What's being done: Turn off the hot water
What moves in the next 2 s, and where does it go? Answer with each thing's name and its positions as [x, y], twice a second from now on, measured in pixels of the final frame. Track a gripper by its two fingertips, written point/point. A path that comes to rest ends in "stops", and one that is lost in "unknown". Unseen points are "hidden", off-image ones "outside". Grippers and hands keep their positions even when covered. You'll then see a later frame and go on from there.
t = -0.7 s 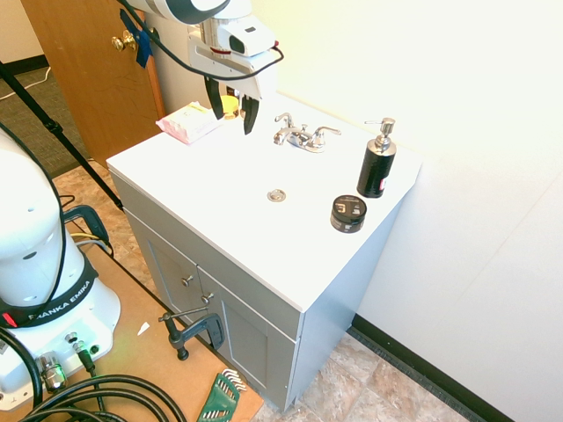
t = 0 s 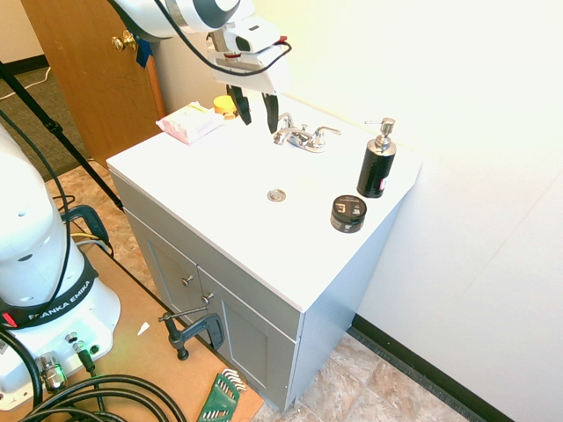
gripper: [277, 127]/[254, 120] [296, 126]/[278, 122] [299, 120]/[281, 118] [293, 114]/[276, 112] [284, 118]/[264, 113]

